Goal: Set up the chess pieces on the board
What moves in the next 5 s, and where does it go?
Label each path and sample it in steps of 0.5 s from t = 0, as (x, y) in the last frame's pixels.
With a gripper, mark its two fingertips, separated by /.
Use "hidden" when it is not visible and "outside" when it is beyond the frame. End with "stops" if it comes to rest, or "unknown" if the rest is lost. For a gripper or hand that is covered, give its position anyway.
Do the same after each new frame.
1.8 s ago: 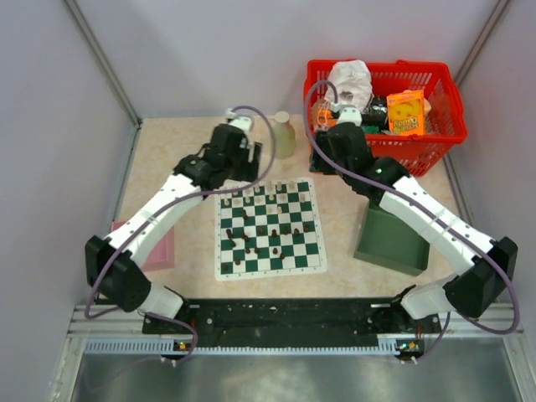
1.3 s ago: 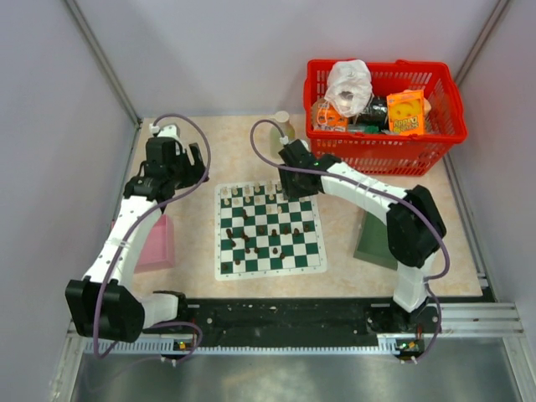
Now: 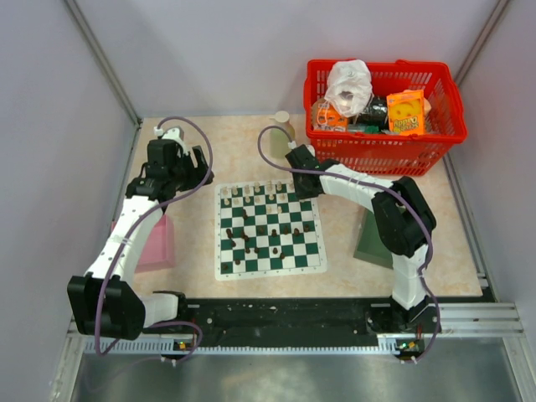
white chess pawn: (280, 209) (280, 209) (280, 209) (280, 209) (280, 209) (280, 209) (280, 209) (280, 209) (281, 208) hidden (294, 197)
robot's right gripper: (302, 196)/(306, 195) (302, 188)/(306, 188) (303, 185)/(306, 184) (302, 183)/(306, 183) (299, 183)/(308, 180) (287, 190)/(298, 188) (274, 201)/(284, 199) (275, 205)/(282, 203) (279, 208)/(281, 207) (290, 194)/(292, 193) (294, 194)/(296, 194)

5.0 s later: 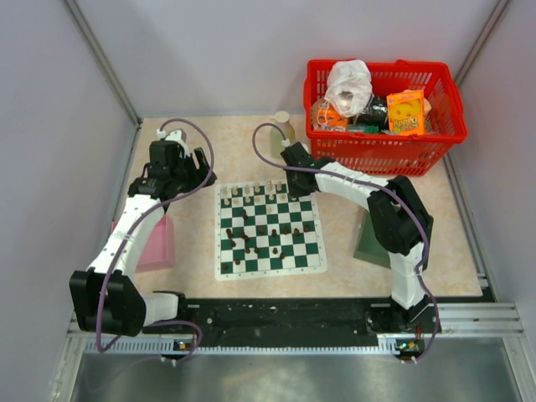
white chess pawn: (270, 209) (270, 209) (270, 209) (270, 209) (270, 209) (270, 209) hidden hidden (304, 197) stops
robot's right gripper: (294, 195)/(296, 194) (294, 195)/(297, 194) (290, 195)/(300, 193) (261, 199)/(271, 196) (263, 207)/(273, 205) (266, 207)/(269, 206) (282, 197)/(284, 196) (303, 190)/(305, 190) (306, 192)/(308, 192) (304, 193)/(306, 192) (299, 194)/(309, 192)

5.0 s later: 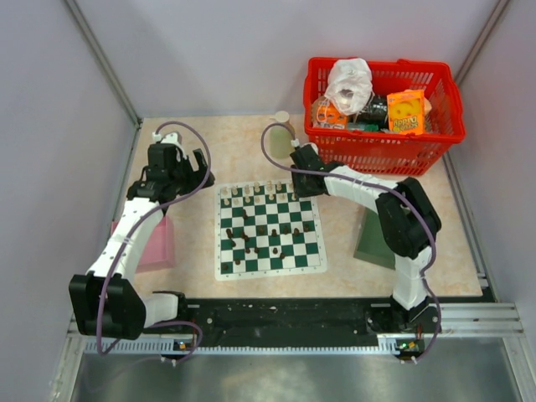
robot's left gripper: (187, 185)/(213, 177) (173, 189)/(200, 178) (150, 201)/(174, 183) (144, 199)/(166, 178) (131, 203)/(154, 181) stops
robot's right gripper: (299, 193)/(309, 192) (269, 197)/(283, 193) (236, 231)/(247, 224) (228, 248)/(236, 241) (224, 268)/(231, 261) (221, 268)/(227, 261) (223, 265)/(225, 264) (225, 258)/(226, 257) (226, 254)/(228, 252) (223, 255)/(225, 252) (220, 257)/(227, 251)

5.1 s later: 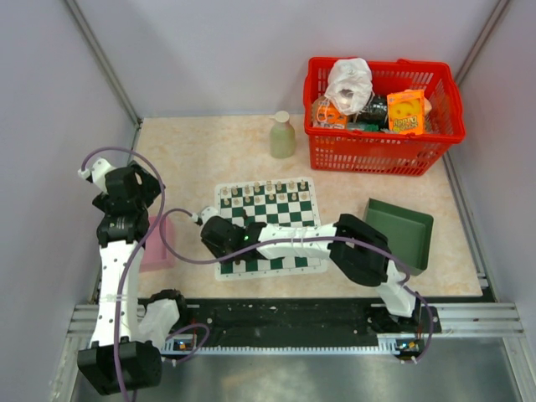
robot's right gripper: (220, 255)/(226, 249) (225, 240)/(233, 234) (235, 254)/(242, 248) (235, 259)/(242, 254) (235, 261)/(240, 257) (236, 258)/(238, 257) (236, 253)/(237, 251) (236, 255)/(238, 252) (230, 246)/(237, 240) (278, 219)/(286, 215) (302, 216)/(311, 214)

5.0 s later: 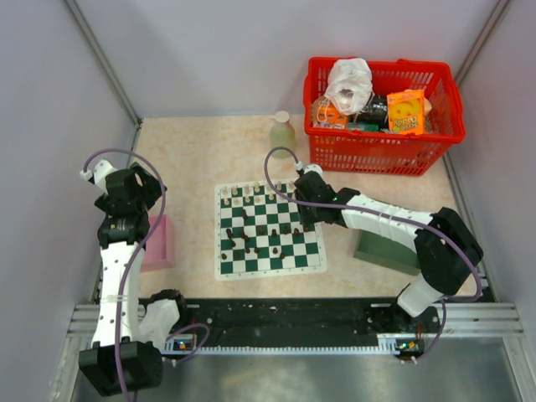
dark chess rook: (306, 227) (306, 227) (306, 227) (306, 227) hidden hidden hidden hidden (225, 267) stops
robot's right gripper: (302, 216)/(310, 214) (302, 221)/(310, 220) (304, 225)/(310, 223) (309, 221)/(312, 221) (242, 239)/(245, 238) (225, 264)/(228, 262) (225, 265)/(227, 263) (222, 263)/(229, 257) (276, 203)/(291, 198) (282, 221)/(296, 216) (255, 225)/(266, 219)

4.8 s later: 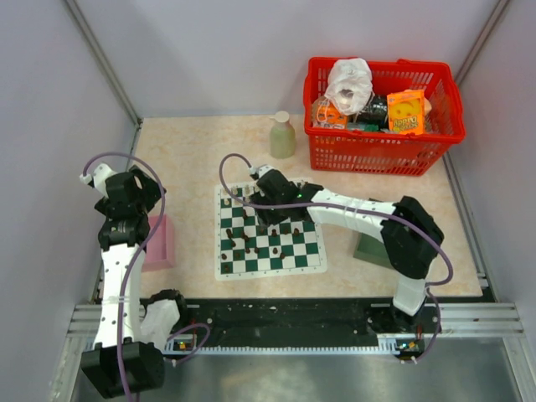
dark chess knight: (261, 230) (261, 230) hidden hidden hidden hidden (240, 265) stops
robot's right gripper: (260, 222)/(273, 215) (258, 228)/(265, 223) (259, 228)/(260, 227) (253, 231)/(254, 229) (236, 253)/(237, 252) (237, 259)/(238, 257) (235, 262)/(238, 259) (233, 262)/(240, 254) (266, 217)/(282, 208) (289, 220)/(304, 214) (277, 221)/(288, 217)

